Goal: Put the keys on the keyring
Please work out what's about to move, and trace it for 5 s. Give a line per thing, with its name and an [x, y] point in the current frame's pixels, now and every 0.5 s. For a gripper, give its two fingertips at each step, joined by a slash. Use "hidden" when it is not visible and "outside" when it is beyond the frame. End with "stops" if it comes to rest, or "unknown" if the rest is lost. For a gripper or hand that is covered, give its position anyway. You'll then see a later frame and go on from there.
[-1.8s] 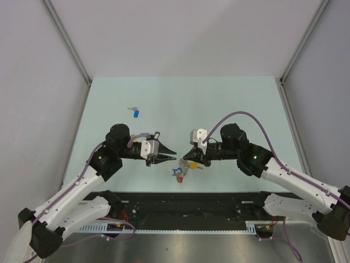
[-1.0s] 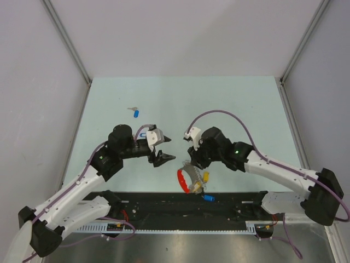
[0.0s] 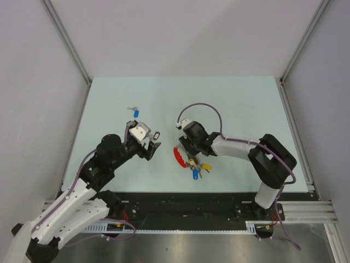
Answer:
robot's left gripper: [147, 130]/[160, 142] [147, 130]/[161, 143] [148, 131]/[161, 144] [149, 131]/[162, 144] [150, 132]/[162, 144] [153, 133]/[165, 146] [165, 134]/[174, 148] [182, 136]/[185, 148] [188, 143]/[189, 151] [192, 155]/[191, 160] [194, 156]/[194, 158]
robot's right gripper: [188, 151]/[193, 147] [201, 154]/[205, 152] [201, 160]/[203, 159] [201, 163]/[202, 162] [202, 164]/[202, 164] [201, 157]/[201, 157] [199, 154]/[199, 154] [196, 154]/[196, 154] stops

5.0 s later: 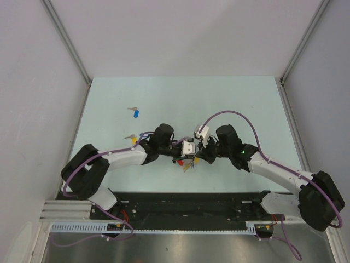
robot's left gripper: [194, 157]/[194, 158] [194, 156]/[194, 156] [194, 155]/[194, 155] [192, 154]/[192, 154] [192, 152]/[193, 155] [194, 148]/[195, 156] [197, 152]/[197, 156] [200, 152]/[200, 153] [199, 151]/[199, 151] [195, 150]/[195, 150] [194, 152]/[194, 152]
robot's right gripper: [196, 155]/[196, 155] [199, 153]/[199, 153] [199, 151]/[199, 151] [197, 152]/[197, 152] [200, 151]/[200, 151] [201, 151]/[201, 151] [201, 151]/[201, 151] [201, 151]/[201, 151] [204, 149]/[204, 149] [206, 148]/[206, 148] [202, 151]/[205, 148]

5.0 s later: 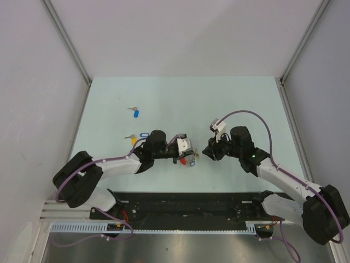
red-handled metal keyring with tagged keys: [188, 153] [186, 156] [187, 157] [191, 155] [192, 157] [193, 158] [193, 158] [193, 158] [193, 160] stops
robot's right gripper: [203, 151]/[205, 149] [198, 155]/[200, 152] [196, 156]/[198, 153] [197, 146]/[199, 144] [201, 144]/[202, 142] [197, 147]/[198, 146] [195, 147]/[196, 146] [195, 148]/[195, 148] [199, 146]/[199, 145] [199, 152]/[199, 150] [198, 153]/[198, 151]

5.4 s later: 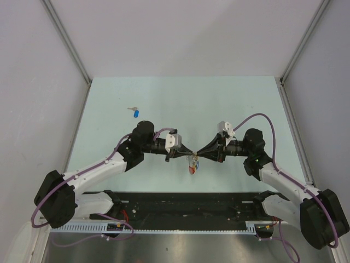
red-handled metal keyring with tagged keys: [193, 164] [193, 163] [193, 163] [193, 164] [192, 165] [192, 166] [192, 166] [192, 167] [192, 167] [190, 162] [190, 158]
robot's right gripper: [197, 153]/[197, 152] [196, 153]/[196, 152] [196, 154]/[196, 152] [196, 156]/[195, 154] [195, 155]/[195, 155] [195, 155]/[195, 154] [195, 157]/[195, 155] [194, 159]/[194, 156] [194, 159]/[193, 156] [190, 162]/[191, 151] [197, 145]/[204, 135]

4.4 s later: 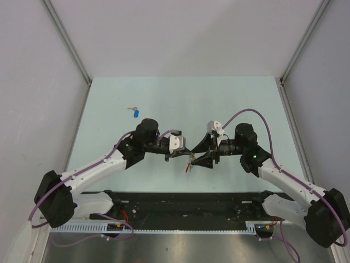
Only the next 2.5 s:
red-handled metal keyring with tagged keys: [190, 163] [190, 159] [190, 153] [189, 149] stops
robot's left gripper: [191, 153]/[191, 153] [190, 147]/[190, 147] [189, 142]/[189, 142] [198, 140]/[199, 142] [175, 113]/[189, 123] [100, 112]/[121, 110]
robot's right gripper: [191, 162]/[191, 152] [197, 146]/[203, 136] [201, 141]/[209, 133] [212, 140]/[224, 134] [228, 137]/[245, 136] [245, 135]/[266, 138]

